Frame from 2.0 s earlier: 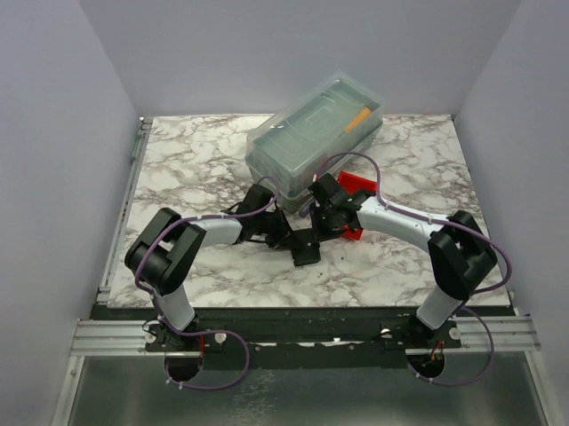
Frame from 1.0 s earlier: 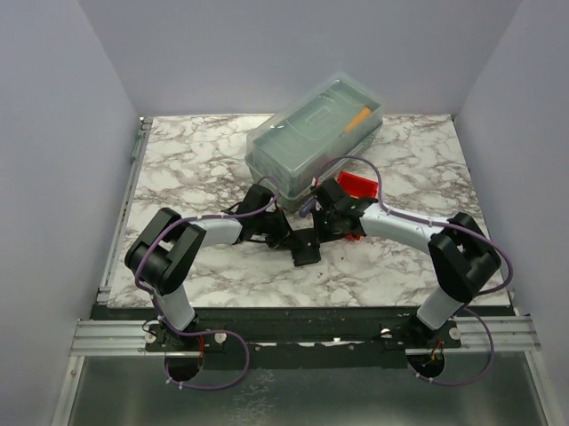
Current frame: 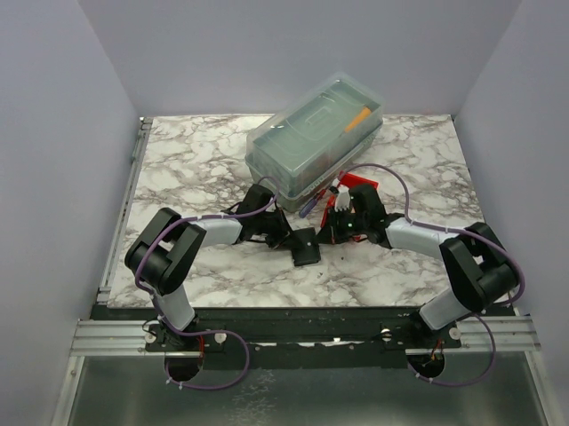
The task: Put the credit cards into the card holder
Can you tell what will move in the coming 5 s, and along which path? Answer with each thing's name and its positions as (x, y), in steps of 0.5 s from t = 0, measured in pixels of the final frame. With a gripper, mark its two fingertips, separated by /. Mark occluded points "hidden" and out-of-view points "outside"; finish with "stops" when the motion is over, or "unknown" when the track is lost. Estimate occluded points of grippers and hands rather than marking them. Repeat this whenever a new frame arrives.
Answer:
black card holder: (304, 248) (304, 248) (304, 248) (304, 247) (303, 247) (302, 247) (302, 248) (300, 255) (300, 260) stops
robot's left gripper: (302, 245)/(303, 245) (302, 245)/(303, 245) (302, 245)/(303, 245) (302, 245)/(303, 245) (302, 245)/(303, 245) (302, 245)/(303, 245) (300, 245)/(302, 244) (297, 246)/(300, 244) (287, 245)/(292, 241) (287, 260)/(293, 256) (288, 261)/(293, 258)
robot's right gripper: (315, 241)/(315, 241) (312, 243)/(312, 243) (311, 243)/(311, 243) (310, 243)/(310, 243) (309, 243)/(309, 243) (307, 245)/(307, 245) (303, 247)/(303, 247) (302, 248)/(302, 248) (304, 257)/(305, 257) (304, 257)/(304, 257) (308, 254)/(308, 254)

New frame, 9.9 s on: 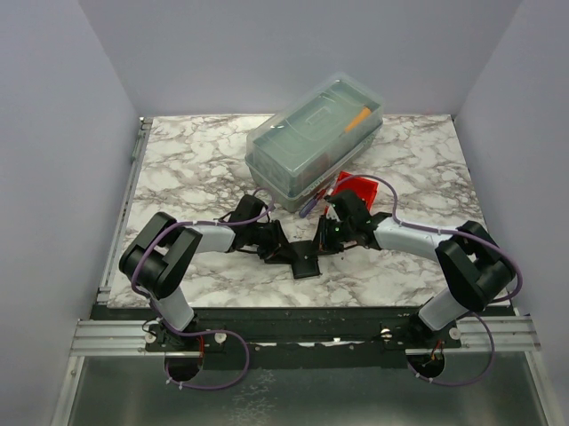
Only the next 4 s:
robot's left gripper: (292, 261)/(298, 257) (292, 261)/(298, 257) (292, 261)/(298, 257) (293, 260)/(297, 257) (291, 259)/(295, 256) (277, 251)/(282, 247) (260, 240)/(267, 234) (262, 227)/(273, 221) (270, 174)/(283, 173)
robot's right gripper: (308, 253)/(308, 253) (306, 254)/(306, 254) (305, 254)/(305, 254) (304, 256)/(304, 256) (303, 257)/(303, 257) (303, 258)/(303, 258) (301, 258)/(303, 258) (288, 244)/(315, 241) (320, 163)/(359, 159)

